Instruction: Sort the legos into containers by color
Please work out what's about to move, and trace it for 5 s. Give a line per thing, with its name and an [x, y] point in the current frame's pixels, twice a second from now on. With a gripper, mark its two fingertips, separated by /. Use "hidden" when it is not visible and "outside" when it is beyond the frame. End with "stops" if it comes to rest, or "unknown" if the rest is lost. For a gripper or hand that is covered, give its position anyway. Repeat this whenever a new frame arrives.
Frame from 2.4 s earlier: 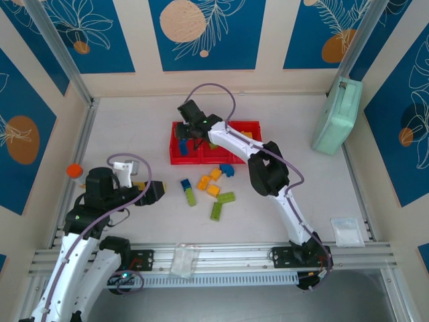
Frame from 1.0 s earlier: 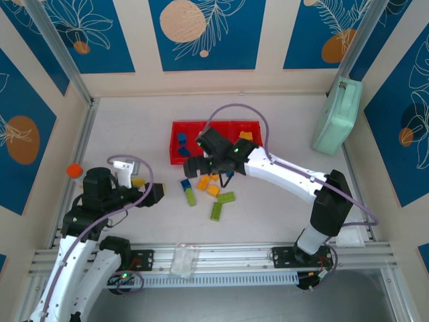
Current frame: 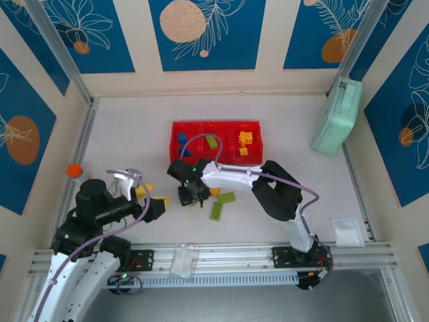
green lego brick: [190, 197] [198, 173] [206, 149] [212, 136] [214, 140] [216, 142] stops
robot's right gripper: [188, 201]/[199, 197] [191, 198]/[197, 197] [196, 164]/[201, 163] [213, 132]/[217, 132] [213, 136]/[218, 135] [216, 140]/[224, 136] [210, 144]/[225, 139] [221, 159]/[242, 158] [215, 200]/[236, 203] [210, 206]/[227, 209] [213, 210]/[226, 211]

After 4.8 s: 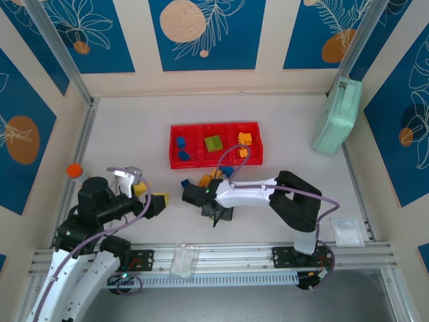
green lego brick: [217, 211] hidden hidden hidden hidden hidden [215, 152] stops
robot's right gripper: [213, 210]/[227, 212] [216, 210]/[222, 210] [204, 194]/[212, 193] [213, 153]/[220, 152] [210, 147]/[216, 146] [207, 149]/[219, 146] [202, 144]/[220, 140] [209, 173]/[225, 155] [230, 202]/[234, 181] [229, 204]/[230, 189] [227, 204]/[227, 196]

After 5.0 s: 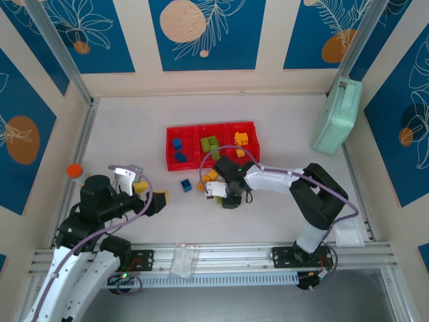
green lego brick: [225, 199] [221, 195] hidden [205, 145] [206, 149] [206, 154] stops
robot's right gripper: [227, 204]/[227, 196] [224, 196]/[224, 190] [206, 147]/[211, 143] [208, 145]/[214, 144] [205, 149]/[212, 149] [204, 149]/[214, 147] [205, 148]/[220, 146] [214, 170]/[232, 169] [205, 195]/[219, 184] [211, 195]/[219, 187] [215, 183]/[221, 179]

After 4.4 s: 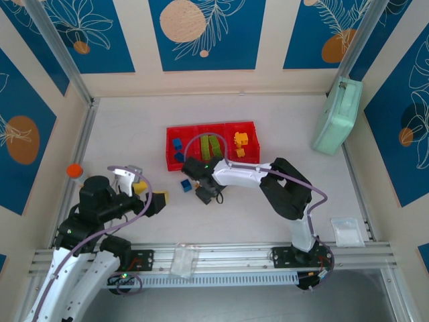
robot's right gripper: [209, 196]/[219, 186] [216, 189]/[220, 184] [241, 141]/[247, 141] [233, 139]/[239, 140] [229, 135]/[240, 138] [231, 129]/[239, 130] [227, 163]/[242, 164] [228, 179]/[243, 178] [226, 174]/[239, 170] [228, 173]/[234, 171] [224, 163]/[230, 162]

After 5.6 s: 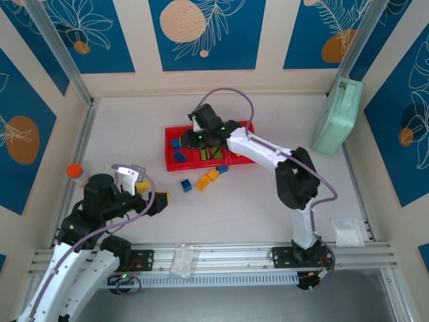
robot's left gripper: [151, 184]/[169, 192] [151, 184]/[169, 193] [151, 184]/[169, 192] [151, 184]/[169, 192] [151, 184]/[170, 192] [150, 184]/[168, 193] [146, 189]/[165, 199] [147, 190]/[166, 201] [147, 189]/[165, 201] [149, 189]/[168, 200] [151, 189]/[170, 200]
robot's right gripper: [184, 143]/[190, 143] [175, 144]/[181, 144] [170, 141]/[183, 140] [167, 139]/[188, 137] [197, 161]/[218, 158] [182, 182]/[201, 178] [180, 186]/[192, 183] [184, 186]/[191, 184] [175, 154]/[182, 152] [176, 139]/[182, 136] [178, 135]/[187, 130]

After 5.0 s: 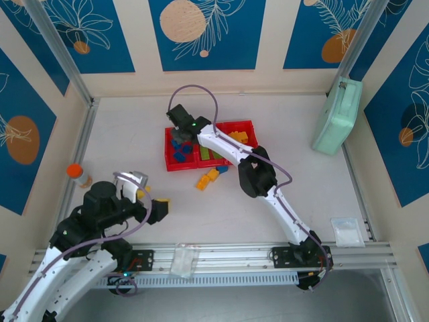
robot's right gripper: [178, 135]/[187, 130] [178, 137]/[192, 128] [204, 145]/[221, 137] [237, 170]/[254, 169] [228, 167]/[243, 166] [219, 155]/[234, 154] [215, 167]/[230, 163] [216, 165]/[230, 162] [225, 166]/[235, 164] [222, 159]/[231, 157] [186, 138]/[195, 136]

